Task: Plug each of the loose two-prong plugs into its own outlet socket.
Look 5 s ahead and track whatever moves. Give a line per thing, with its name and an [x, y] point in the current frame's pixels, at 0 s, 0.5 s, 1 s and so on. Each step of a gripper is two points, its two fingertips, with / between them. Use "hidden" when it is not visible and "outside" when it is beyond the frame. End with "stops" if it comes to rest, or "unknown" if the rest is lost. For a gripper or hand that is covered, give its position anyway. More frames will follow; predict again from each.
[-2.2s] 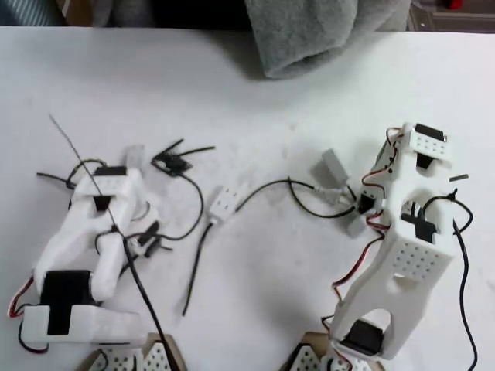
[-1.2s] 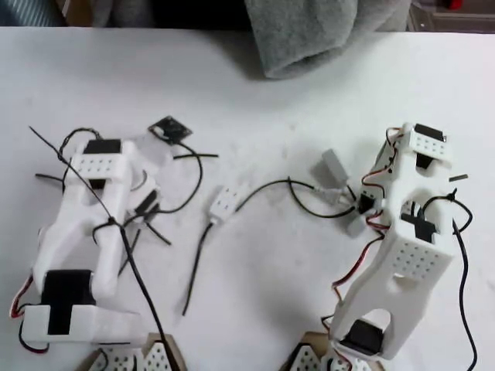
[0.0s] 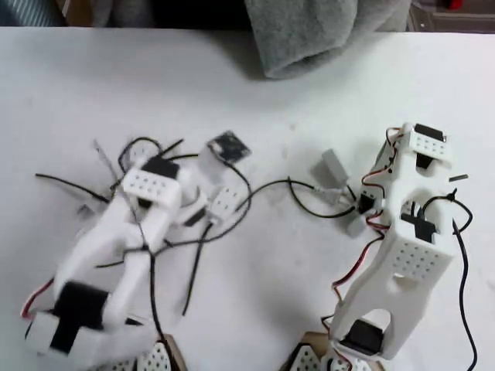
white two-prong plug with black cord: hidden hidden hidden [270, 209] [286, 205] [283, 198] [262, 192] [245, 187] [244, 186] [238, 178] [231, 169]
white outlet socket with black cord: [336, 167] [336, 167] [336, 167] [336, 167] [336, 167] [333, 168] [329, 170] stops
left gripper: [173, 216]/[184, 226] [207, 234]/[217, 245] [228, 229]/[237, 240] [253, 213]/[261, 225] [282, 198]/[290, 210] [280, 190]/[291, 203] [259, 184]/[271, 196] [241, 179]/[255, 191] [241, 178]/[254, 190] [233, 172]/[246, 183] [226, 165]/[237, 176]
right gripper: [384, 220]/[401, 226] [384, 220]/[401, 226] [384, 220]/[401, 226] [384, 220]/[401, 226] [384, 220]/[401, 226] [383, 194]/[409, 201] [381, 151]/[423, 160] [369, 113]/[427, 125] [318, 110]/[384, 121] [265, 145]/[302, 148] [213, 179]/[220, 175]

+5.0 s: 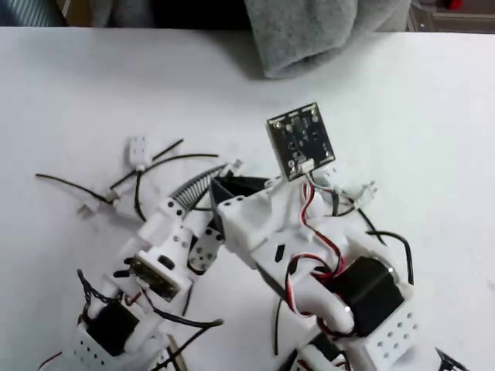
white two-prong plug with black cord: [231, 169] [208, 188] [197, 198] hidden hidden hidden hidden hidden hidden [218, 159] hidden
left gripper: [226, 165]/[237, 176] [228, 168]/[234, 171] [185, 151]/[191, 153] [138, 154]/[143, 156] [92, 164]/[97, 165] [46, 173]/[50, 174] [36, 174]/[41, 176] [39, 174]/[44, 175] [49, 172]/[54, 172] [68, 159]/[73, 159] [116, 137]/[121, 137]
right gripper: [213, 179]/[220, 175] [260, 153]/[267, 148] [268, 156]/[275, 151] [245, 171]/[256, 163] [217, 187]/[232, 174] [190, 202]/[209, 186] [187, 202]/[198, 190] [183, 186]/[194, 177] [181, 161]/[191, 152] [209, 173]/[220, 164] [234, 200]/[244, 191]

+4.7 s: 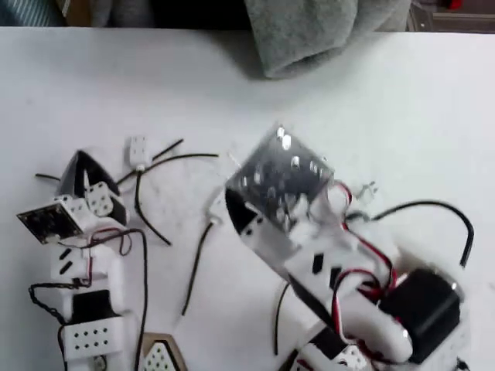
white two-prong plug with black cord: [240, 169] hidden hidden hidden hidden hidden [234, 205] [230, 189] [232, 186] [219, 207] [221, 271]
left gripper: [78, 151]/[83, 151] [141, 128]/[146, 128] [167, 137]/[173, 138] [194, 146]/[199, 147] [220, 155]/[226, 157] [222, 157]/[227, 158] [218, 155]/[224, 156] [223, 161]/[228, 163] [201, 152]/[207, 153] [185, 145]/[190, 146] [126, 148]/[131, 148]
right gripper: [227, 189]/[238, 179] [238, 208]/[247, 199] [236, 205]/[245, 196] [234, 203]/[243, 193] [231, 200]/[241, 191] [233, 201]/[242, 192] [236, 203]/[245, 194] [231, 215]/[239, 203] [241, 205]/[249, 196] [247, 201]/[255, 192] [241, 220]/[255, 202]

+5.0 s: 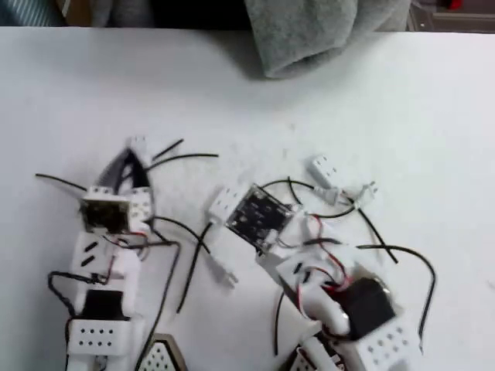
white two-prong plug with black cord: [221, 271] [221, 255] [217, 252] [213, 250] [209, 247] [209, 247] [209, 247] [195, 237] [193, 174] [185, 121] [175, 96]
left gripper: [126, 148]/[131, 148] [49, 170]/[55, 170] [51, 169]/[56, 169] [52, 168]/[57, 168] [53, 168]/[59, 168] [53, 168]/[59, 168] [53, 168]/[59, 168] [59, 166]/[64, 166] [88, 159]/[94, 159] [159, 161]/[165, 162] [212, 161]/[219, 164]
right gripper: [241, 220]/[255, 202] [220, 263]/[237, 237] [214, 262]/[231, 239] [207, 262]/[225, 241] [200, 261]/[219, 243] [201, 259]/[216, 244] [202, 256]/[214, 245] [190, 245]/[200, 235] [188, 182]/[199, 172] [179, 133]/[191, 123] [169, 111]/[182, 101]

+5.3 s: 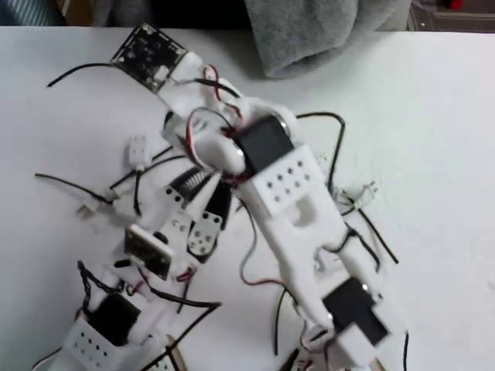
white two-prong plug with black cord: [170, 100] [196, 125] [222, 149] [226, 150] [214, 143] [199, 171] [217, 192] [225, 192] [235, 174] [239, 134] [246, 153]
left gripper: [220, 157]/[228, 161] [221, 154]/[229, 158] [222, 152]/[229, 155] [218, 149]/[225, 152] [212, 146]/[218, 149] [211, 145]/[217, 146] [214, 145]/[219, 147] [212, 144]/[217, 145] [190, 143]/[196, 143] [142, 141]/[147, 142] [70, 166]/[75, 167]
right gripper: [166, 116]/[178, 106] [187, 137]/[199, 127] [208, 158]/[219, 147] [210, 152]/[222, 140] [198, 139]/[210, 126] [186, 170]/[197, 157] [202, 193]/[217, 177] [211, 193]/[226, 178] [226, 178]/[239, 165] [234, 142]/[247, 129] [233, 162]/[247, 153]

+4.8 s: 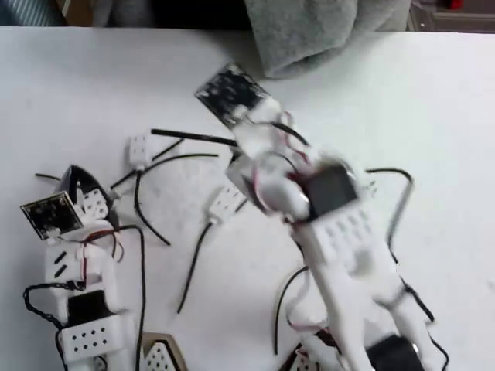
white two-prong plug with black cord: [251, 147] [238, 162] [226, 182] [229, 189] [236, 176] [227, 188] [230, 195] [221, 194] [215, 193] [220, 193] [224, 193]
white outlet socket with black cord: [224, 204] [224, 204] [224, 204] [222, 206] [222, 206] [217, 213] [220, 216] [218, 217] [217, 218] [219, 217] [220, 216]
right gripper: [237, 156]/[251, 147] [228, 170]/[241, 161] [218, 187]/[231, 179] [221, 194]/[234, 186] [228, 182]/[242, 174] [220, 193]/[233, 185] [223, 200]/[236, 192] [214, 201]/[227, 192] [208, 201]/[221, 192] [211, 201]/[225, 193] [215, 201]/[230, 194]

